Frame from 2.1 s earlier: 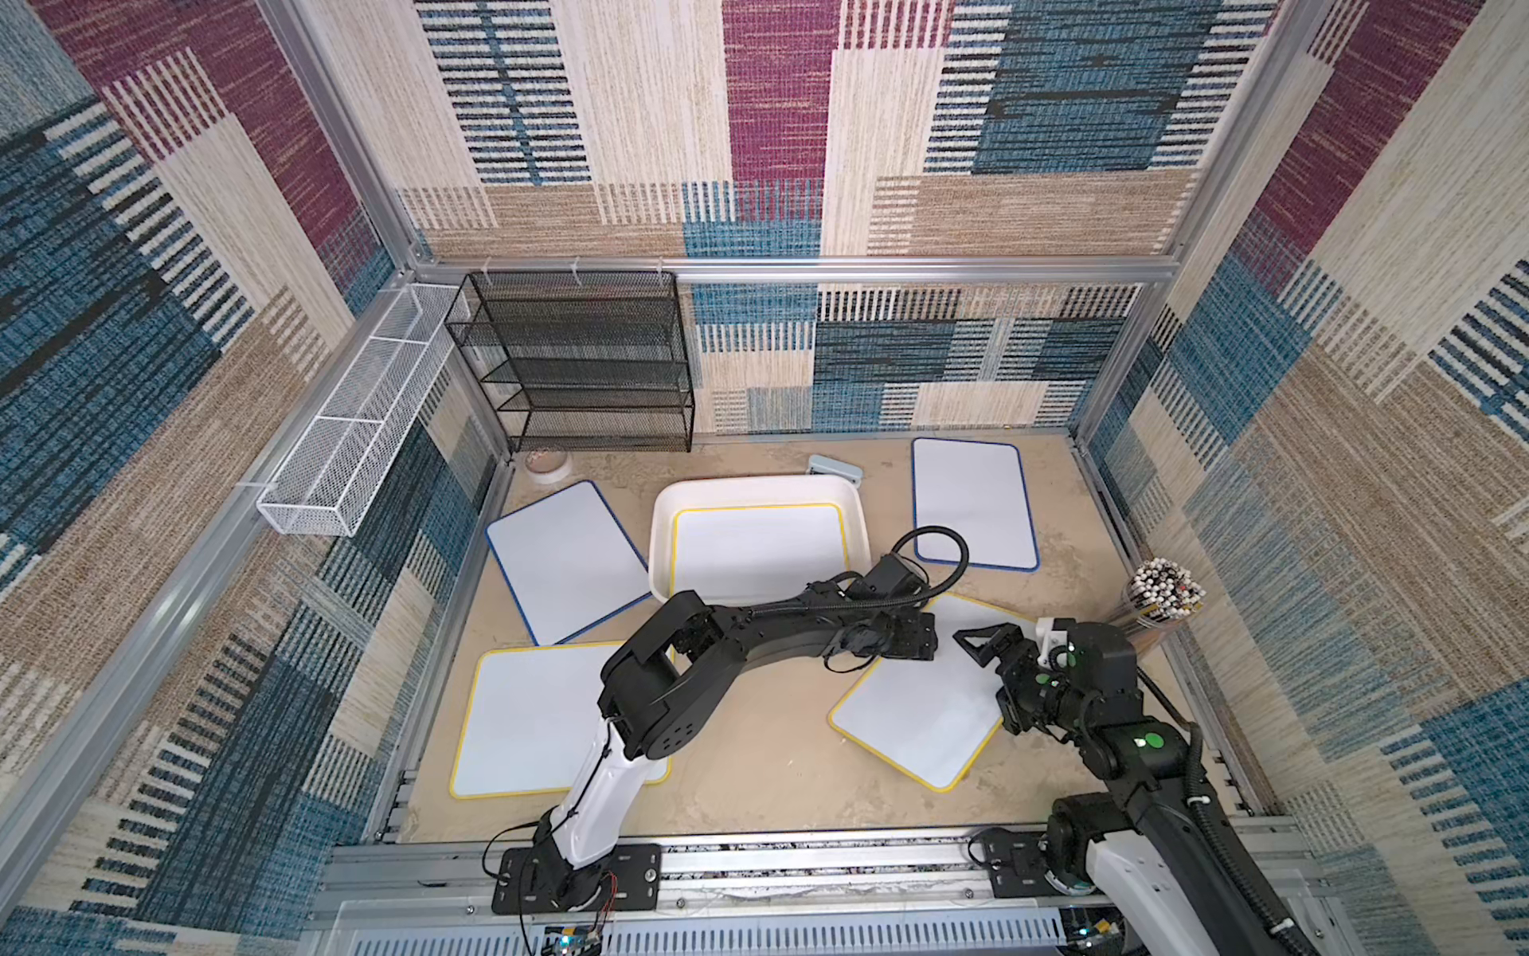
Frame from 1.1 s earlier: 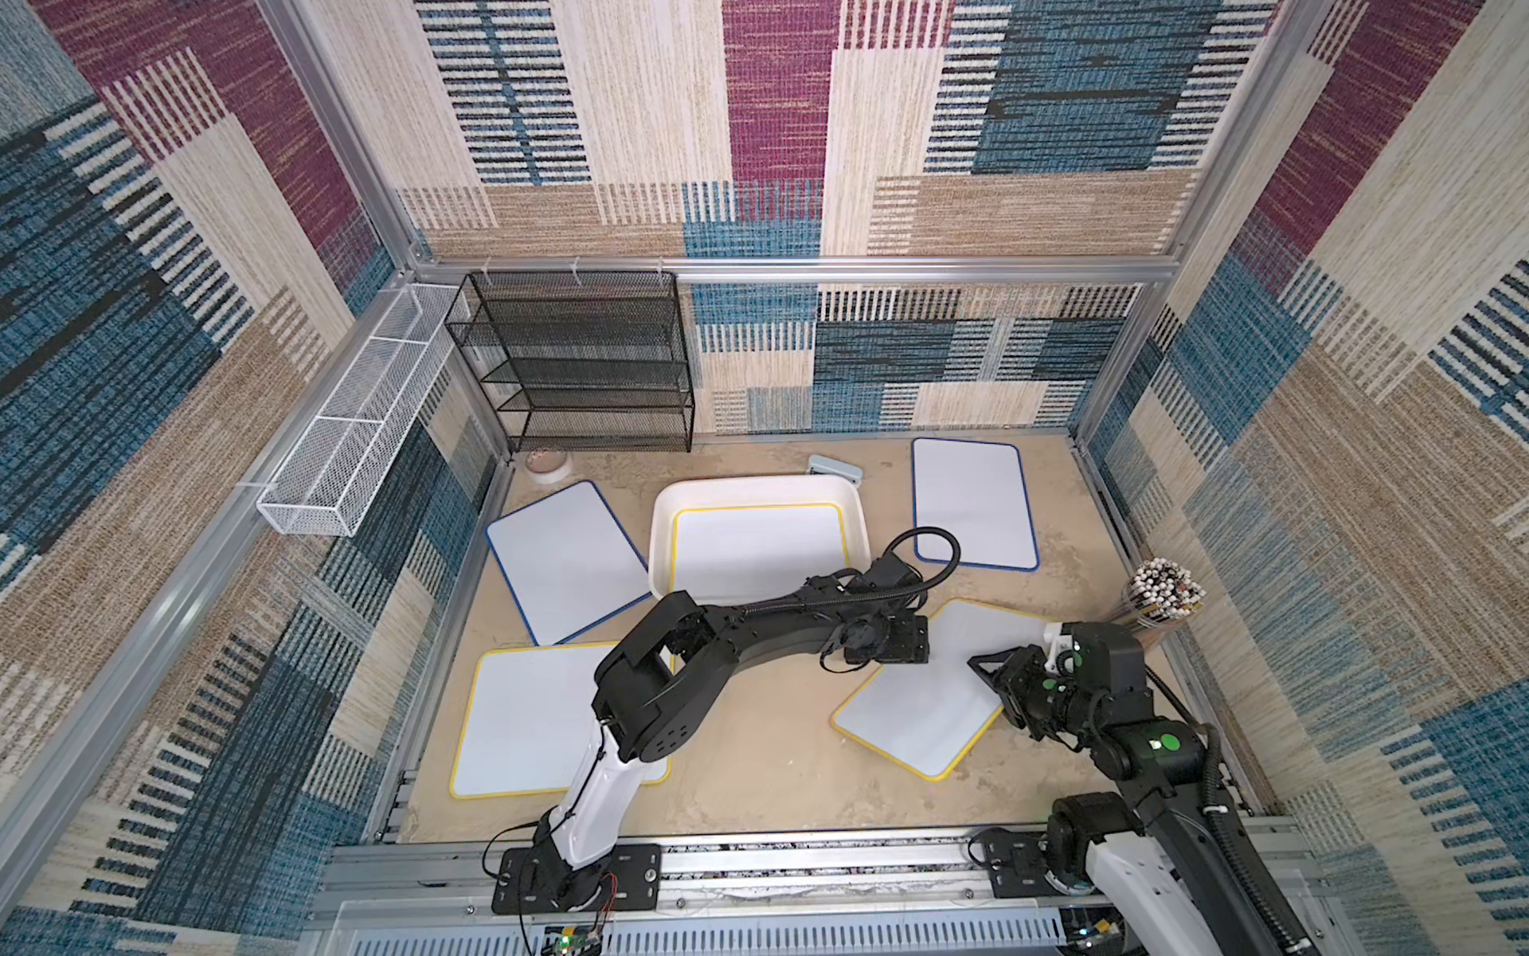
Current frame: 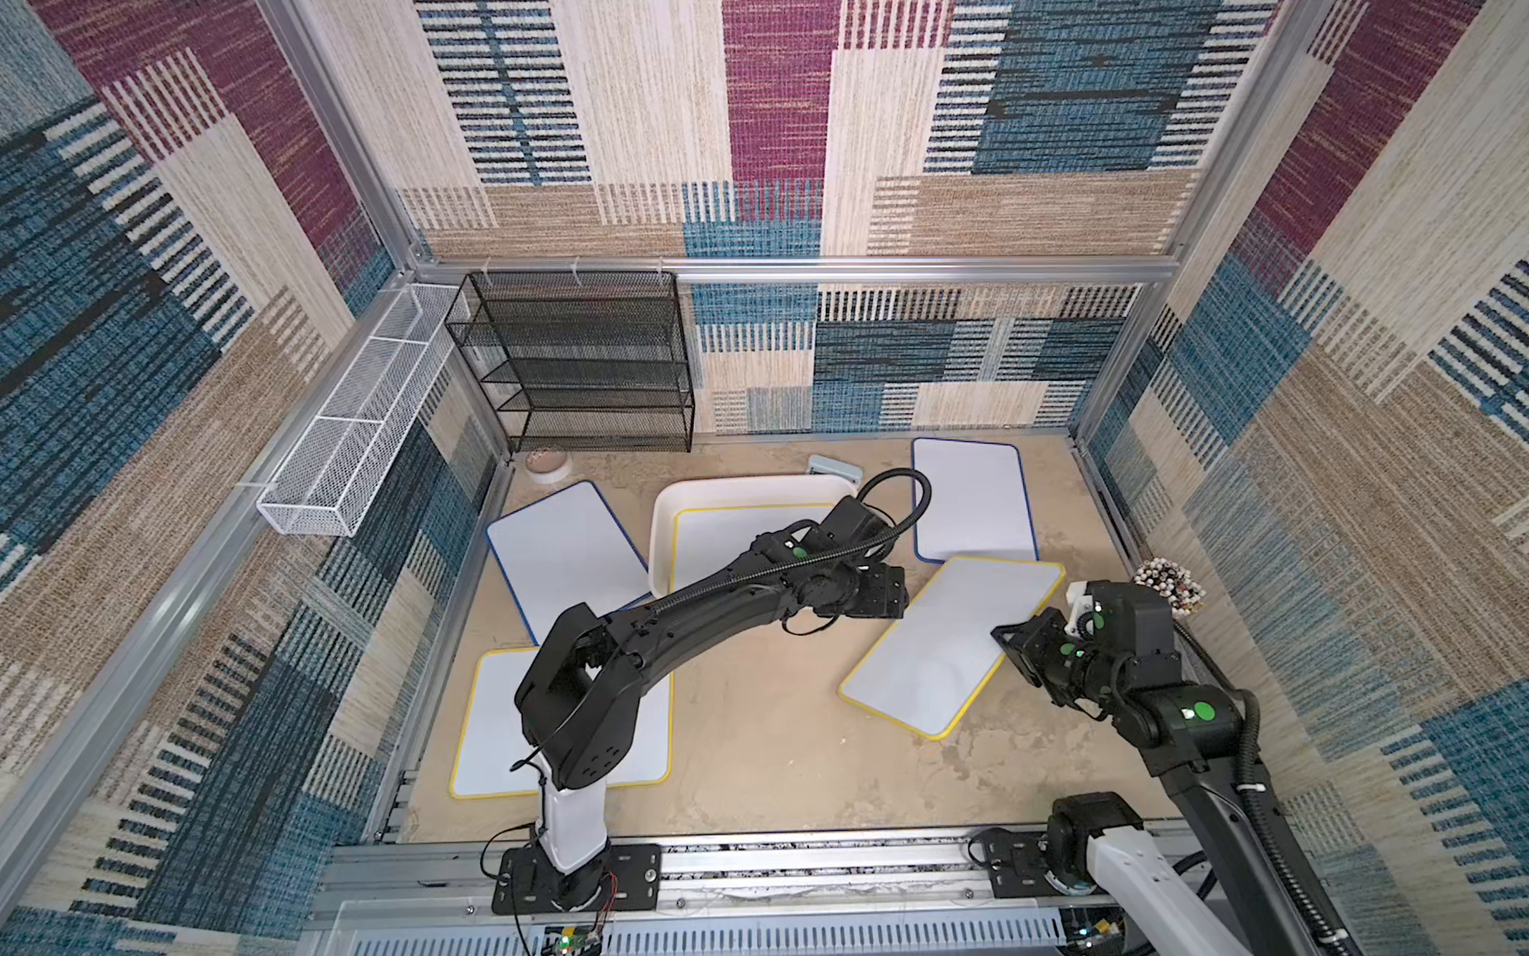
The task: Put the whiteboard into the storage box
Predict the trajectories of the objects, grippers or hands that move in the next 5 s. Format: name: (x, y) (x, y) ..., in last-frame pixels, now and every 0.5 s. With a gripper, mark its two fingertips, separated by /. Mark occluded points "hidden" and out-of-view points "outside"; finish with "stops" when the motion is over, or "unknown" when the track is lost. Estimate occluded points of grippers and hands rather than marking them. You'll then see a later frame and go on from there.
yellow-edged whiteboard: (953, 641) (994, 574) (1013, 521) (1039, 490) (1047, 493) (1041, 496) (1035, 500) (1019, 501) (947, 495) (826, 480) (761, 492)
left gripper: (903, 614)/(903, 574) (875, 586)/(883, 556) (851, 580)/(870, 544) (854, 567)/(872, 528) (894, 550)/(905, 511) (916, 532)/(922, 498) (921, 530)/(932, 501) (916, 523)/(923, 507) (857, 509)/(864, 495) (745, 490)/(752, 479) (684, 492)/(689, 482)
right gripper: (991, 631)/(1001, 645) (1026, 570)/(1033, 582) (1041, 530)/(1047, 544) (1062, 512)/(1064, 526) (1066, 515)/(1066, 529) (1060, 519)/(1060, 533) (1055, 521)/(1055, 535) (1045, 521)/(1045, 535) (997, 518)/(1002, 538) (900, 519)/(914, 552) (875, 531)/(887, 566)

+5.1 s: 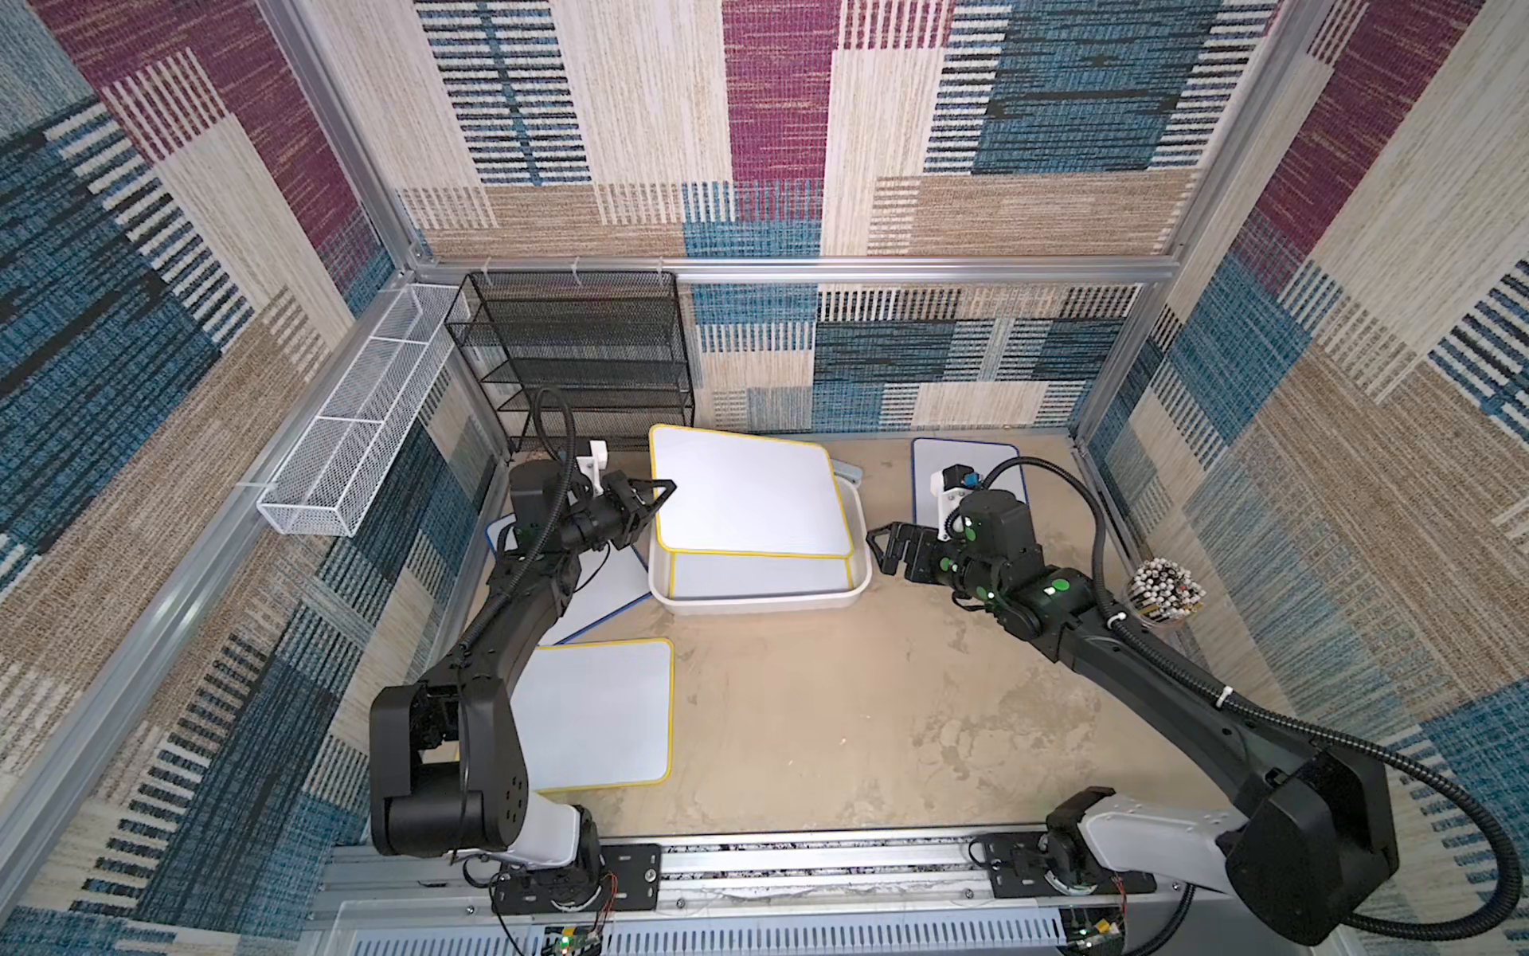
yellow-edged whiteboard: (748, 495) (744, 515) (748, 526) (755, 532) (758, 536) stops
left gripper: (671, 492)/(676, 483) (671, 508)/(676, 498) (677, 517)/(682, 507) (686, 521)/(691, 512) (690, 524)/(696, 514) (691, 526)/(699, 516) (685, 526)/(689, 509) (684, 534)/(667, 502) (688, 609)/(678, 567) (701, 653)/(689, 614) (725, 595)/(713, 560)
right gripper: (870, 533)/(882, 569) (870, 542)/(883, 579) (869, 548)/(883, 586) (867, 554)/(882, 592) (869, 562)/(883, 599) (870, 569)/(884, 606) (874, 571)/(888, 608) (883, 568)/(894, 605) stops

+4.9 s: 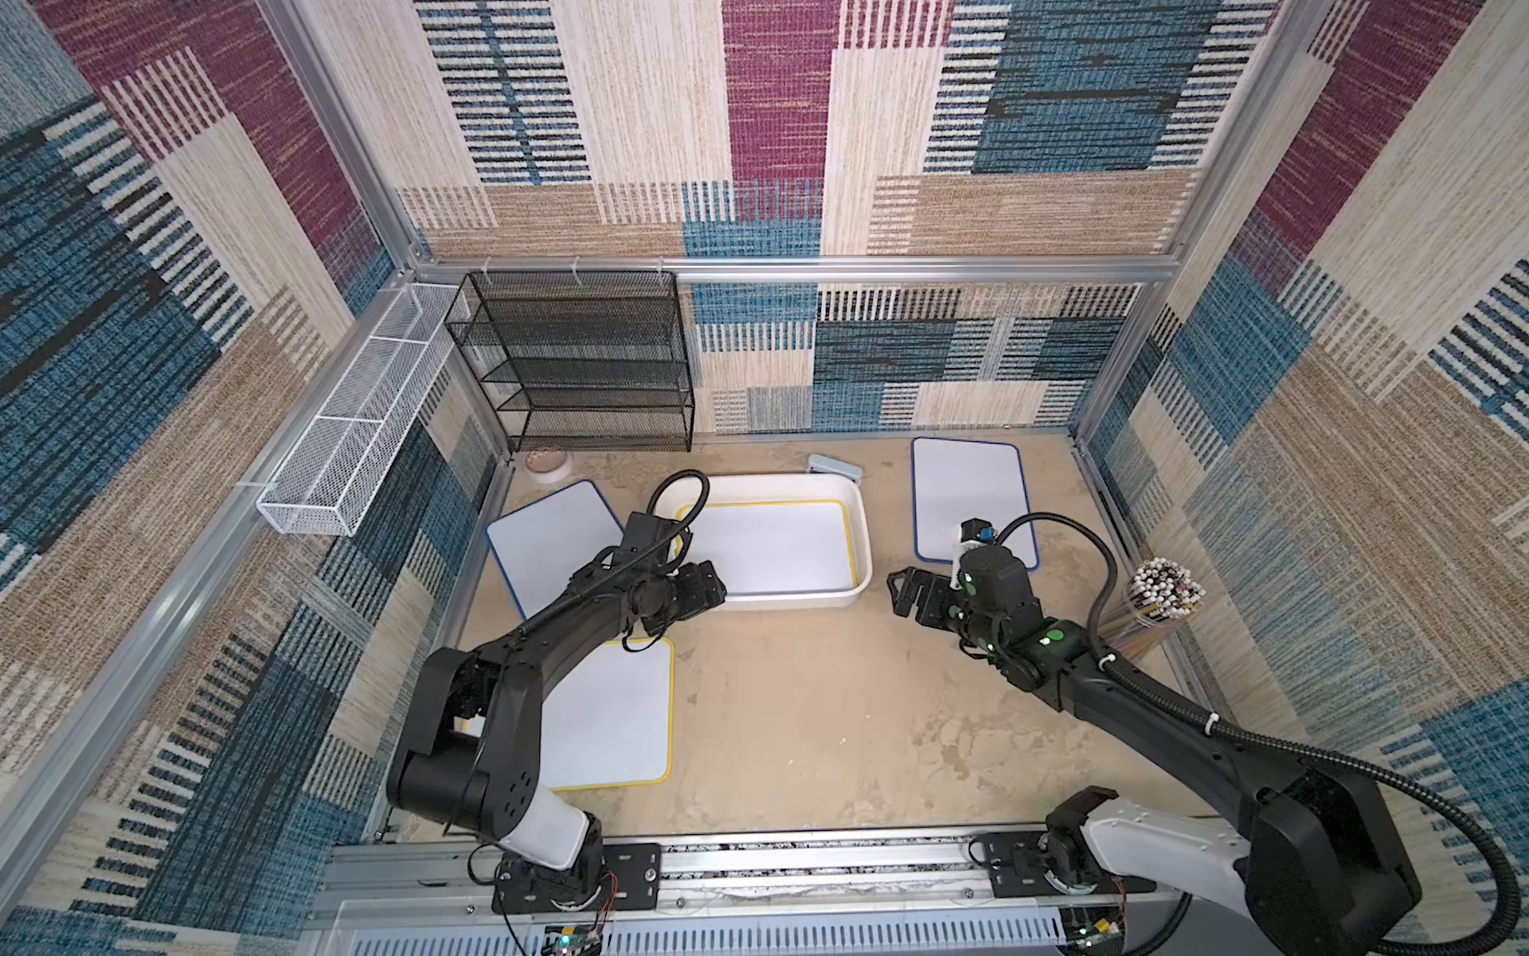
yellow-edged whiteboard: (566, 717) (566, 717) (568, 716) (571, 715) (653, 711) (669, 710) (669, 710) (671, 710) (705, 707) (745, 707) (753, 707)
left gripper: (724, 600)/(712, 564) (729, 576)/(719, 543) (713, 640)/(704, 600) (717, 681)/(707, 641) (808, 693)/(801, 650) (888, 680)/(881, 635) (828, 716)/(826, 669) (794, 741)/(794, 695) (845, 727)/(842, 684) (887, 715)/(885, 672) (793, 700)/(788, 650)
right gripper: (889, 576)/(896, 614) (891, 586)/(898, 621) (888, 587)/(898, 623) (886, 583)/(896, 621) (898, 565)/(906, 605) (941, 550)/(946, 593) (940, 555)/(948, 597) (932, 559)/(942, 600) (938, 559)/(945, 600) (943, 559)/(950, 602) (910, 590)/(920, 631)

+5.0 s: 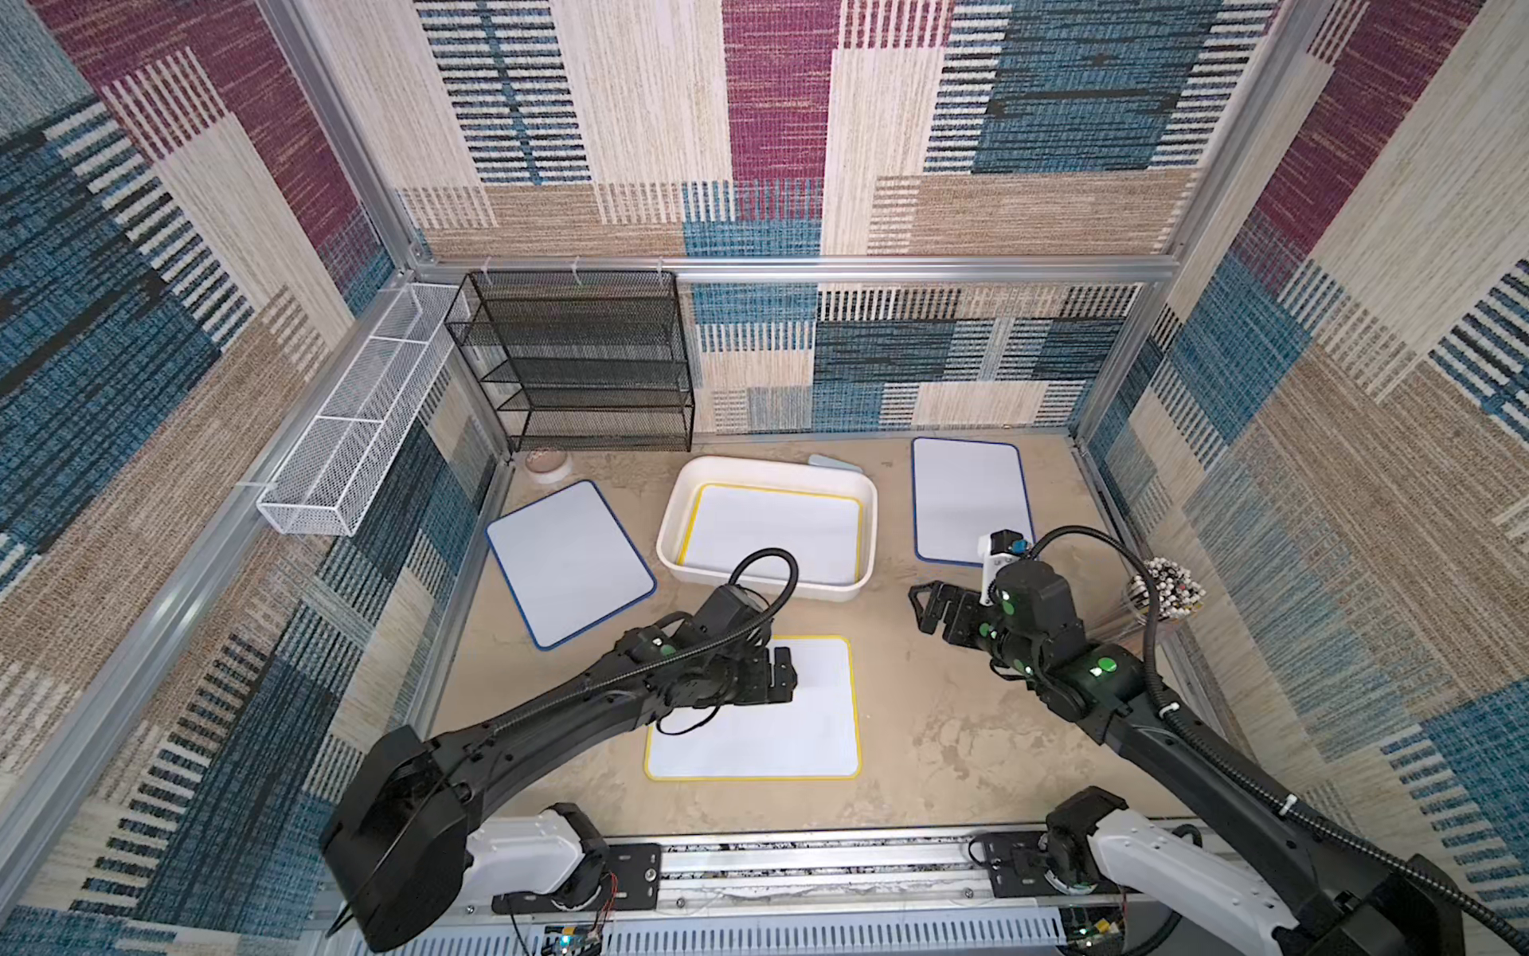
yellow-edged whiteboard: (753, 707) (753, 707) (753, 707) (756, 706) (770, 700) (776, 700) (788, 697) (798, 694) stops
left gripper: (793, 700)/(788, 650) (714, 700)/(705, 652) (710, 703)/(700, 660) (714, 701)/(707, 655) (726, 694)/(719, 649) (735, 700)/(731, 653) (744, 706)/(743, 660) (751, 711)/(751, 666) (760, 710)/(760, 664) stops
right gripper: (910, 590)/(920, 631) (870, 641)/(879, 681) (839, 669)/(841, 710) (829, 676)/(827, 714) (821, 673)/(818, 712) (827, 670)/(824, 709) (833, 660)/(830, 698) (836, 646)/(831, 686) (865, 650)/(860, 691) (843, 676)/(853, 707) (839, 669)/(834, 707)

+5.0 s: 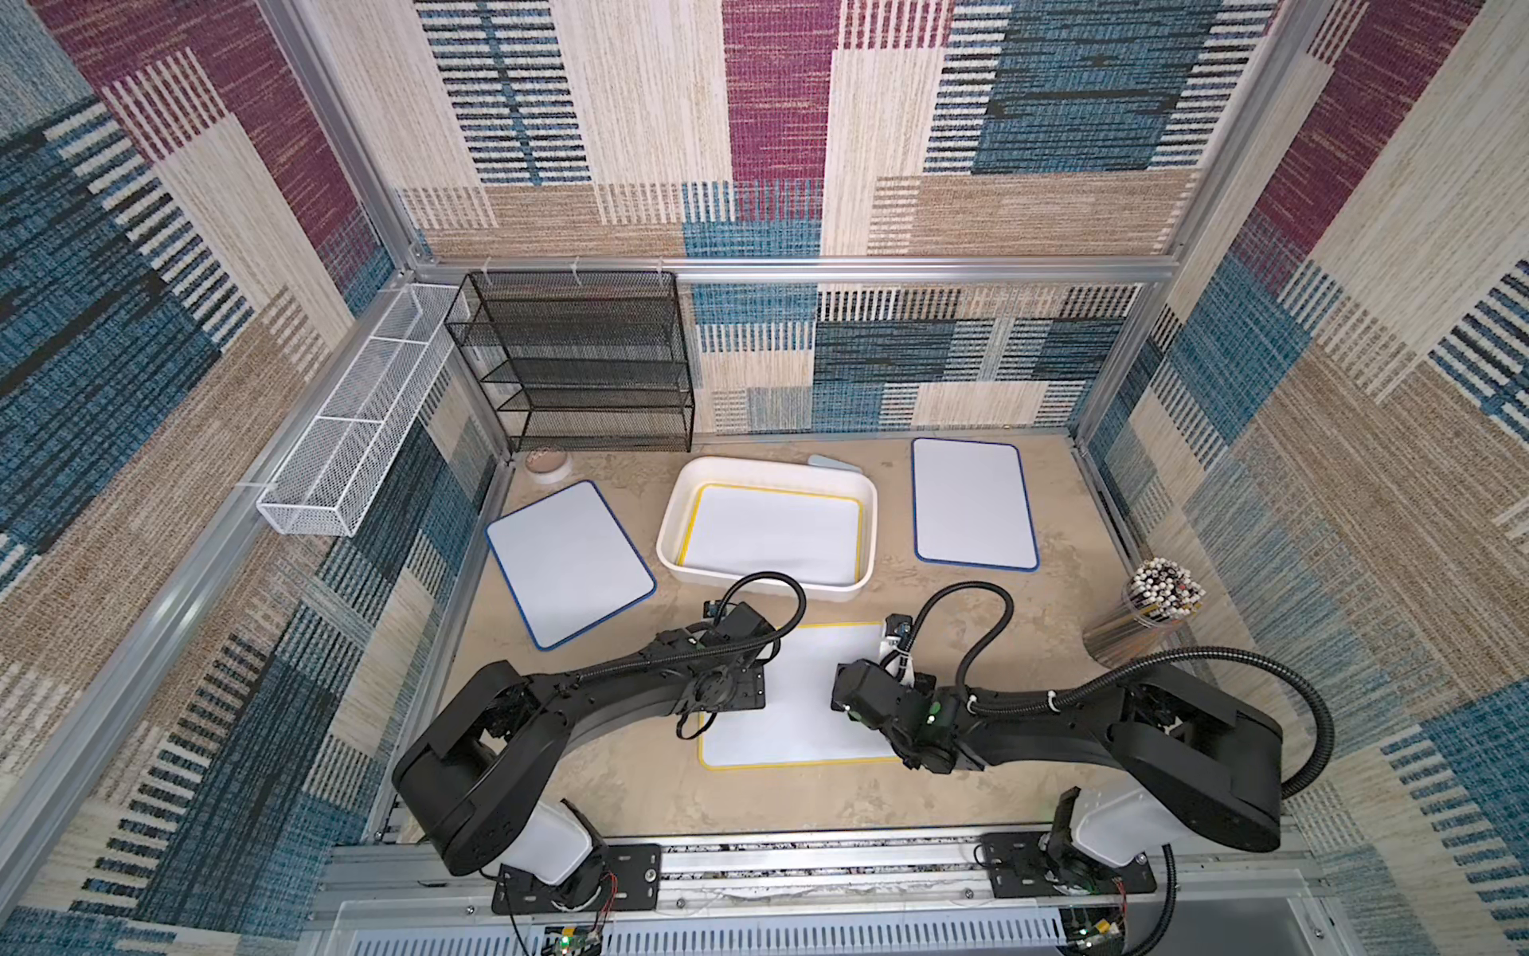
yellow-edged whiteboard: (803, 693) (799, 692) (800, 695) (800, 702) (825, 705) (835, 693) (840, 689) (843, 686) (843, 688) (843, 682) (843, 663)
left gripper: (764, 707)/(762, 664) (759, 701)/(757, 663) (758, 702)/(755, 666) (757, 703)/(755, 667) (774, 699)/(771, 661) (779, 696)/(774, 656) (783, 693)/(778, 653) (786, 693)/(779, 652) (786, 695)/(781, 655) (778, 707)/(773, 665) (774, 676)/(772, 628)
right gripper: (839, 669)/(834, 707) (846, 670)/(854, 712) (859, 660)/(893, 705) (868, 661)/(905, 711) (874, 668)/(928, 729) (887, 646)/(940, 715) (895, 645)/(943, 704) (898, 656)/(935, 696) (902, 663)/(926, 691) (903, 661)/(917, 679) (901, 641)/(910, 655)

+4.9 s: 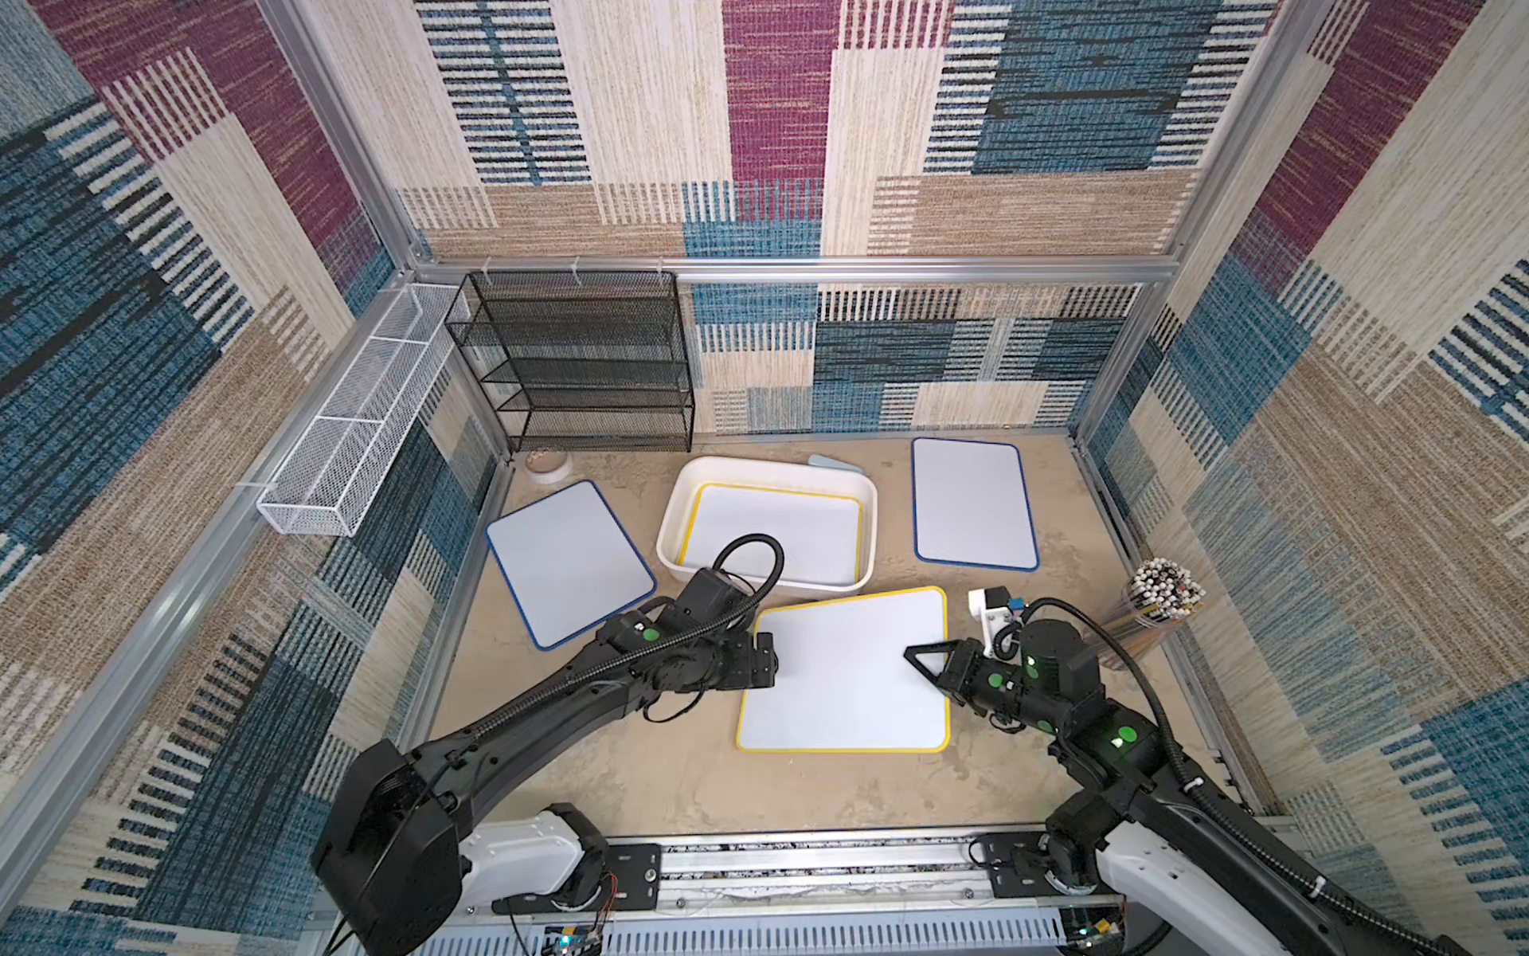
yellow-edged whiteboard: (846, 672) (826, 609) (815, 529) (801, 482) (784, 480) (774, 502) (772, 509) (772, 516) (772, 523) stops
left gripper: (774, 684)/(772, 636) (770, 628)/(775, 575) (760, 586)/(765, 532) (734, 562)/(736, 516) (716, 552)/(714, 511) stops
right gripper: (903, 650)/(913, 664) (885, 582)/(895, 596) (873, 502)/(882, 516) (852, 457)/(862, 470) (832, 456)/(842, 468) (826, 481)/(836, 493) (823, 489)/(833, 501) (819, 497)/(831, 509) (812, 498)/(835, 515) (816, 496)/(839, 516) (827, 492)/(843, 514)

